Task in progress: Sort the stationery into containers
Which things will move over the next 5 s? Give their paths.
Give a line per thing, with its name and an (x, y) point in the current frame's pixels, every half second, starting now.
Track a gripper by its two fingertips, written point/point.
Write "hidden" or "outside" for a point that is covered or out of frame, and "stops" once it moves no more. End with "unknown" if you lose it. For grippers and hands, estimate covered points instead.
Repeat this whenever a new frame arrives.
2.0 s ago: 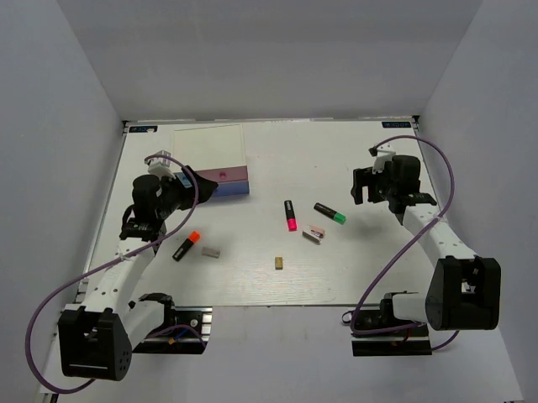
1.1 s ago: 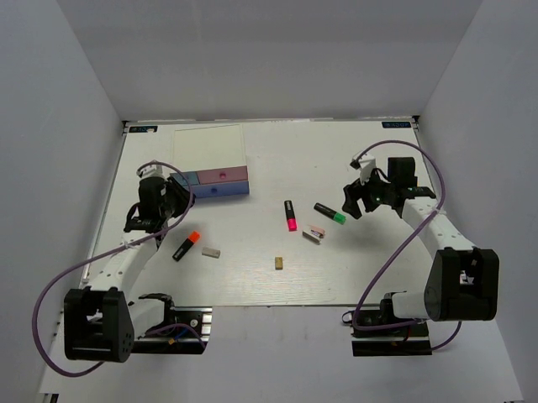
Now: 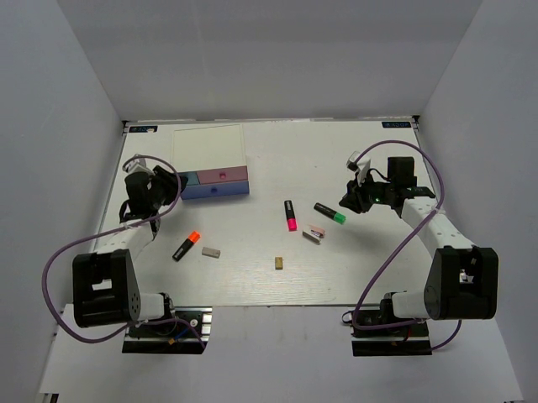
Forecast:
robot's left gripper: (178, 185)/(185, 178) (182, 184)/(189, 178) (185, 180)/(188, 178) (185, 186)/(188, 184) (181, 202)/(190, 197) (179, 208)/(189, 203) (184, 225)/(195, 217) (185, 232)/(196, 223) stops
robot's right gripper: (339, 203)/(343, 198) (339, 204)/(343, 199) (339, 204)/(343, 199) (339, 205)/(343, 200) (334, 212)/(345, 196) (323, 218)/(324, 213) (295, 260)/(288, 242) (278, 266)/(273, 248) (279, 270)/(276, 258) (273, 253)/(272, 249) (207, 172)/(207, 168)

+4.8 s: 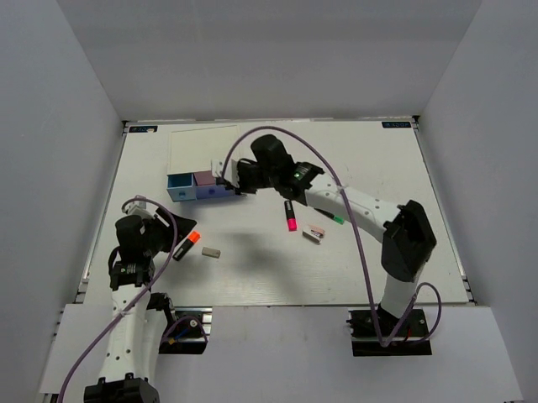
robot's left gripper: (183, 231)/(194, 221) (181, 234)/(191, 223) (182, 236)/(192, 225) (183, 237)/(194, 226) (185, 241)/(196, 228) (189, 247)/(197, 235) (189, 255)/(198, 240) (198, 255)/(209, 240) (205, 256)/(216, 242) (208, 257)/(214, 250) (212, 249)/(216, 245)
robot's right gripper: (225, 186)/(225, 182) (188, 176)/(189, 172) (177, 178)/(177, 174) (178, 183)/(179, 174) (178, 185)/(180, 172) (185, 169)/(190, 151) (242, 186)/(252, 166) (273, 190)/(283, 173) (283, 192)/(294, 175) (286, 188)/(298, 172) (287, 193)/(299, 177)

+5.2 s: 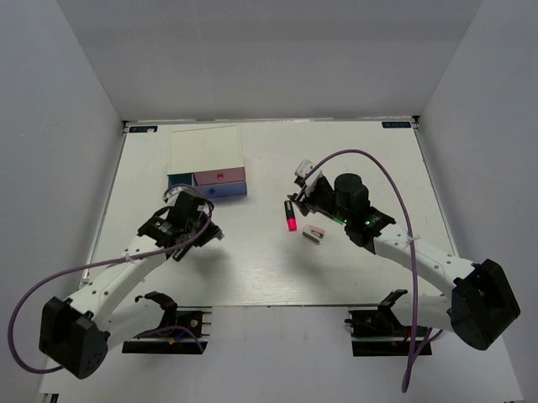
robot's left gripper: (215, 234)/(219, 230) (206, 189)/(209, 185) (181, 177)/(184, 172) (174, 182)/(177, 178) (173, 184)/(182, 168) (184, 190)/(184, 190) (186, 211)/(194, 203) (181, 200)/(186, 195) (178, 192)/(183, 187) (180, 185)/(184, 181) (180, 185)/(184, 179)
robot's right gripper: (288, 194)/(300, 178) (289, 197)/(300, 180) (293, 198)/(305, 182) (293, 198)/(306, 182) (294, 198)/(306, 182) (295, 197)/(304, 185) (293, 200)/(301, 188) stops

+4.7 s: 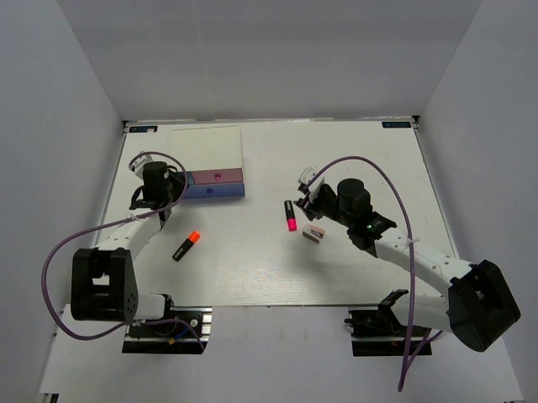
small pink stapler: (314, 234) (314, 234) (314, 234) (314, 234) (314, 234) (314, 234) (314, 234) (314, 234) (314, 234) (296, 216) (256, 185)
robot's left gripper: (181, 184)/(185, 180) (181, 192)/(188, 185) (202, 197)/(209, 194) (214, 185)/(222, 182) (219, 180)/(223, 178) (219, 187)/(223, 186) (218, 196)/(222, 194) (209, 208)/(226, 201) (198, 218)/(218, 212) (190, 235)/(210, 225) (188, 240)/(208, 228)
robot's right gripper: (294, 201)/(303, 188) (294, 202)/(302, 189) (293, 203)/(302, 190) (294, 202)/(304, 188) (295, 202)/(304, 188) (294, 204)/(307, 186) (296, 209)/(305, 193) (299, 233)/(307, 212) (305, 239)/(312, 221) (304, 233)/(306, 225) (248, 187)/(248, 178)

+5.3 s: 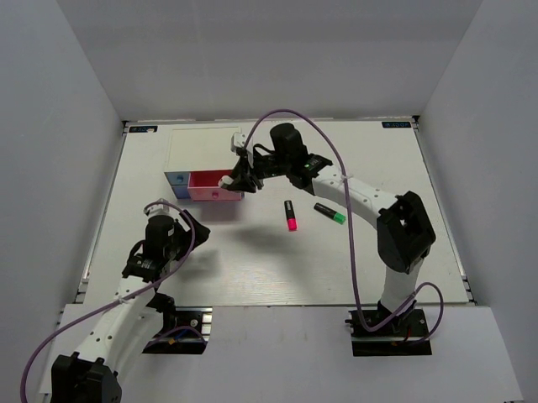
small light blue drawer: (178, 178) (178, 178) (178, 178) (178, 178) (179, 178) (188, 180) stops
pink drawer: (215, 185) (215, 185) (215, 185) (215, 185) (217, 181) (225, 176) stops
small pink stapler: (230, 182) (219, 176) (224, 183) (224, 185) hidden hidden hidden hidden hidden hidden hidden
robot's left gripper: (188, 241)/(207, 230) (188, 244)/(207, 232) (189, 243)/(208, 231) (199, 231)/(216, 221) (204, 211)/(219, 198) (211, 197)/(223, 182) (210, 194)/(221, 177) (211, 192)/(218, 182) (219, 194)/(222, 192) (216, 197)/(224, 192) (205, 194)/(213, 188)
robot's right gripper: (227, 187)/(227, 177) (214, 175)/(216, 166) (215, 182)/(218, 165) (221, 173)/(222, 166) (260, 178)/(263, 171) (282, 186)/(285, 179) (286, 184)/(289, 178) (289, 187)/(292, 180) (291, 189)/(295, 182) stops

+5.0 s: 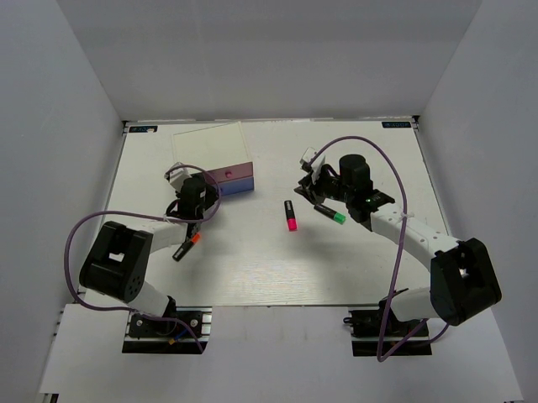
wide dark blue drawer: (219, 189) (219, 189) (219, 189) (219, 189) (218, 188) (217, 190) (216, 198) (214, 204) stops
robot's left gripper: (205, 194)/(213, 188) (213, 196)/(220, 191) (215, 199)/(223, 193) (215, 195)/(223, 189) (218, 190)/(222, 188) (217, 195)/(220, 193) (216, 204)/(220, 202) (214, 217)/(217, 214) (209, 225)/(224, 217) (201, 222)/(221, 215) (185, 236)/(205, 222)
robot's right gripper: (295, 189)/(299, 182) (298, 193)/(302, 186) (302, 194)/(307, 187) (305, 193)/(309, 186) (305, 192)/(310, 185) (304, 193)/(310, 185) (303, 196)/(309, 185) (302, 198)/(309, 187) (303, 205)/(313, 188) (311, 206)/(321, 193) (318, 216)/(328, 203)

